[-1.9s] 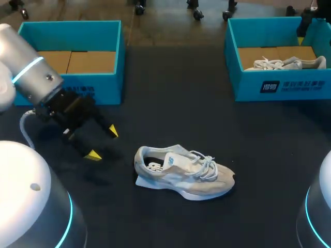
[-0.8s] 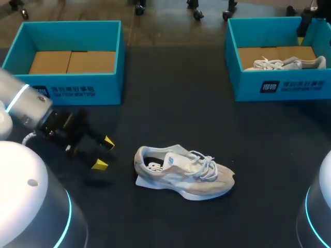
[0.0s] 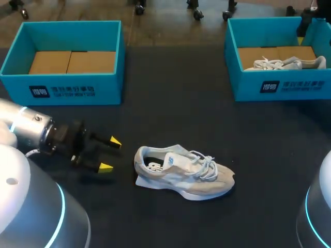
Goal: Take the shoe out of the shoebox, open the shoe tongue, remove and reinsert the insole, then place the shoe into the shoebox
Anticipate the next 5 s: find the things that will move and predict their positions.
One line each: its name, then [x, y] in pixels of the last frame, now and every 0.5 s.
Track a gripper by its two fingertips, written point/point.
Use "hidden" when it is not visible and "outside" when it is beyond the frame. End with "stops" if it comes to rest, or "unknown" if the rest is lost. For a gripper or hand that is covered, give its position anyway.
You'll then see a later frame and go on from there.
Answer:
robot's left gripper: [119, 148]/[112, 168] [125, 149]/[117, 168] [131, 152]/[124, 172] [138, 153]/[132, 174] [142, 156]/[136, 178] [148, 157]/[143, 179] [154, 158]/[149, 181] [158, 159]/[154, 181] [162, 160]/[157, 182] stops

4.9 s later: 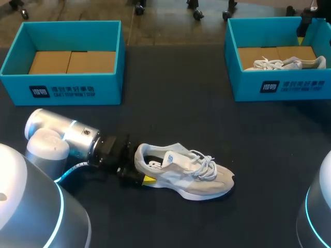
robot's right gripper: [301, 44]/[329, 45] [277, 54]/[306, 56] [270, 63]/[299, 66] [269, 65]/[298, 67] [269, 65]/[298, 67] [257, 69]/[286, 74] [228, 89]/[257, 96] [218, 96]/[247, 102] [182, 111]/[212, 116] [169, 125]/[199, 129] [157, 138]/[186, 141]

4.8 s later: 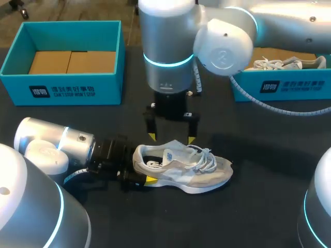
robot's right gripper: [157, 139]/[187, 142] [153, 143]/[183, 145] [153, 153]/[181, 149] [158, 158]/[185, 151] [161, 161]/[187, 152] [165, 165]/[191, 156] [177, 160]/[204, 154] [175, 156]/[198, 155] [178, 156]/[190, 155] [185, 154]/[186, 154] [201, 153]/[202, 154]

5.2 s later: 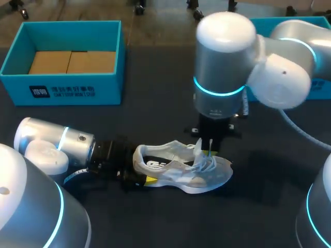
robot's right gripper: [207, 155]/[208, 155] [219, 159]/[220, 159] [214, 163]/[219, 164] [212, 159]/[226, 163] [208, 145]/[223, 147] [190, 124]/[194, 124] [170, 127]/[170, 127] [164, 128]/[164, 128] [158, 142]/[158, 142] [158, 150]/[158, 150] [160, 153]/[160, 153]

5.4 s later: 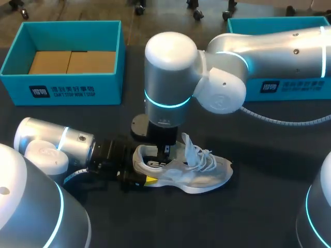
robot's right gripper: [162, 159]/[162, 159] [169, 165]/[169, 165] [175, 171]/[177, 161] [176, 177]/[179, 163] [174, 177]/[176, 168] [173, 177]/[175, 168] [172, 177]/[175, 168] [170, 175]/[170, 174] [168, 177]/[168, 176] [172, 170]/[172, 169] [176, 166]/[177, 164]

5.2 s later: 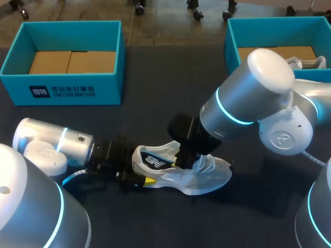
black insole with white logo: [180, 169] [180, 169] [180, 169] [180, 169] [180, 168] [180, 167] [180, 165] [179, 165] stops
robot's right gripper: [175, 167]/[178, 159] [167, 162]/[170, 154] [163, 161]/[163, 160] [160, 161]/[165, 152] [160, 164]/[165, 156] [162, 163]/[163, 162] [166, 156]/[166, 155] [164, 156]/[163, 155] [163, 158]/[163, 147] [166, 158]/[167, 147] [164, 158]/[164, 151]

